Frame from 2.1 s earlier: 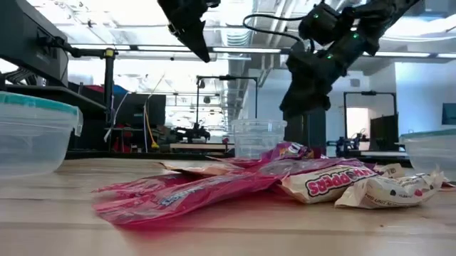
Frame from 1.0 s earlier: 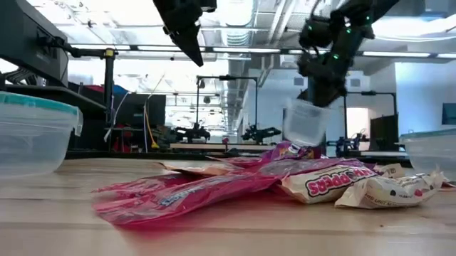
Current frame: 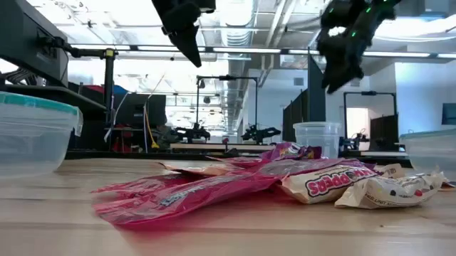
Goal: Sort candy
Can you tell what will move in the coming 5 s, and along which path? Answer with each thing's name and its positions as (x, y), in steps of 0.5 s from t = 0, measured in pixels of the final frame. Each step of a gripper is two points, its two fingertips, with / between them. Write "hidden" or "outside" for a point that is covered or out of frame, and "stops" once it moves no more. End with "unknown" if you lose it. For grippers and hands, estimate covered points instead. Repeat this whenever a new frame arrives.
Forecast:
clear container with teal lid: (21, 134) (21, 134) (21, 134) (21, 134) (63, 136) (128, 138) (131, 139) (149, 140) (164, 140) (171, 140) (178, 141)
left gripper: (198, 68)/(201, 65) (195, 66)/(197, 65) (125, 61)/(129, 60) (45, 78)/(52, 76) (53, 116)/(63, 112) (120, 118)/(128, 115) (112, 116)/(119, 114) (124, 122)/(132, 119) (153, 105)/(158, 103) (176, 104)/(179, 102) (188, 119)/(192, 117)
right gripper: (322, 88)/(328, 94) (321, 70)/(325, 79) (306, 71)/(305, 83) (293, 69)/(288, 84) (291, 63)/(285, 78) (279, 64)/(274, 78) (234, 89)/(234, 100) (209, 126)/(209, 133) (216, 141)/(218, 147) (215, 139)/(219, 147) (207, 129)/(208, 140)

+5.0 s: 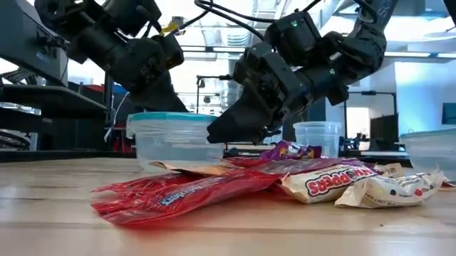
clear container with teal lid: (178, 141) (183, 141) (179, 140) (177, 140) (176, 139) (179, 138) (183, 139) (204, 138) (219, 138) (225, 139) (228, 140)
Whoppers candy packet: (329, 183) (329, 183) (329, 183) (329, 183) (329, 183) (329, 183) (329, 183) (334, 185) (337, 186) stops
cream candy packet: (390, 191) (390, 191) (390, 191) (390, 191) (390, 191) (390, 191) (390, 191) (396, 193) (401, 194) stops
purple candy packet: (292, 152) (292, 152) (292, 152) (292, 152) (292, 152) (292, 152) (293, 152) (301, 153) (309, 153) (311, 153) (313, 154)
orange candy packet: (195, 169) (195, 169) (195, 169) (195, 169) (195, 169) (195, 169) (195, 169) (202, 169) (207, 169) (209, 170) (211, 170)
left gripper: (188, 119)/(192, 117) (203, 118)/(206, 116) (202, 117)/(205, 115) (200, 118)/(204, 115) (203, 117)/(207, 115) (193, 104)/(197, 102) (142, 113)/(148, 111) (139, 127)/(144, 124) (151, 126)/(157, 124) (153, 126)/(160, 124) (157, 125)/(165, 124)
right gripper: (207, 129)/(208, 140) (217, 131)/(218, 142) (241, 135)/(242, 145) (193, 126)/(195, 140) (203, 94)/(200, 110) (223, 75)/(218, 89) (227, 92)/(224, 100) (230, 105)/(230, 111) (230, 105)/(233, 110) (232, 107)/(235, 111) (236, 108)/(240, 111)

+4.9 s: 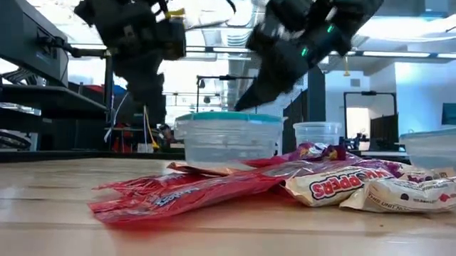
clear container with teal lid: (229, 140) (223, 140) (216, 141) (211, 141) (207, 141) (204, 141) (204, 141) (204, 141) (204, 141) (202, 140) (199, 140)
left gripper: (155, 126)/(162, 124) (169, 124)/(176, 122) (183, 122)/(190, 120) (188, 116)/(201, 114) (181, 105)/(207, 104) (175, 96)/(212, 96) (175, 98)/(212, 100) (174, 101)/(211, 104) (183, 105)/(222, 102) (207, 118)/(238, 113) (207, 117)/(238, 113)
right gripper: (234, 108)/(237, 111) (248, 109)/(251, 112) (262, 109)/(265, 114) (275, 107)/(277, 114) (286, 100)/(284, 112) (293, 98)/(289, 113) (281, 117)/(279, 129) (269, 136)/(270, 145) (251, 141)/(247, 156) stops

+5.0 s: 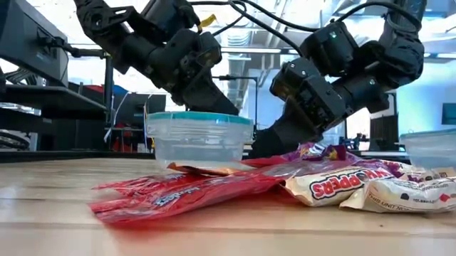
left gripper: (207, 117)/(238, 113) (219, 113)/(238, 109) (231, 109)/(239, 105) (225, 114)/(231, 112) (226, 117)/(231, 114) (226, 117)/(231, 114) (232, 114)/(238, 110) (212, 117)/(217, 114) (214, 119)/(219, 117) (220, 112)/(225, 109) (210, 118)/(214, 116)
right gripper: (252, 142)/(249, 156) (250, 142)/(247, 154) (248, 141)/(246, 151) (246, 131)/(242, 142) (248, 127)/(242, 139) (247, 126)/(239, 138) (251, 141)/(247, 154) (243, 135)/(241, 146) (236, 115)/(231, 134) (237, 139)/(235, 155) (206, 140)/(207, 155)

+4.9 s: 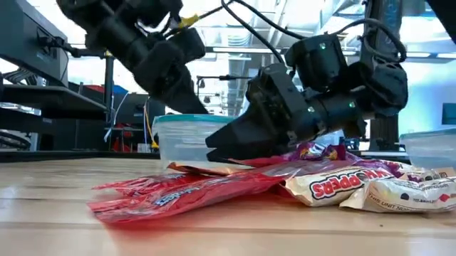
clear container with teal lid: (202, 141) (199, 141) (194, 140) (191, 140) (189, 141) (187, 124) (179, 124) (181, 127) stops
left gripper: (207, 118)/(211, 116) (222, 119)/(226, 116) (214, 111)/(218, 109) (199, 99)/(203, 97) (184, 88)/(187, 86) (140, 115)/(150, 114) (152, 127)/(160, 124) (156, 129)/(162, 125) (156, 128)/(162, 125) (156, 128)/(162, 124) (159, 126)/(165, 122)
right gripper: (206, 142)/(207, 156) (206, 135)/(207, 151) (215, 117)/(211, 133) (228, 89)/(223, 106) (241, 60)/(234, 80) (216, 89)/(212, 107) (209, 102)/(209, 117) (209, 107)/(209, 120) (209, 105)/(208, 116) (209, 105)/(208, 115) (208, 110)/(210, 117)

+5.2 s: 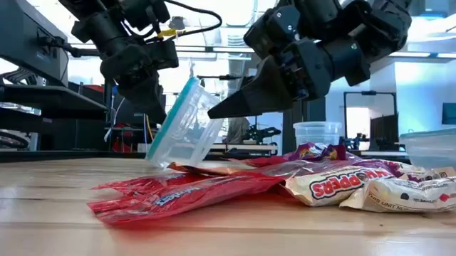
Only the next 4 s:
clear container with teal lid: (185, 125) (197, 137) (207, 144) (212, 144) stops
left gripper: (160, 125)/(167, 121) (191, 121)/(196, 118) (209, 120)/(213, 117) (208, 115)/(213, 112) (207, 106)/(212, 103) stops
right gripper: (208, 112)/(210, 117) (209, 114)/(211, 120) (210, 117)/(212, 123) (223, 120)/(226, 126) (241, 122)/(243, 128) (240, 125)/(239, 136) stops

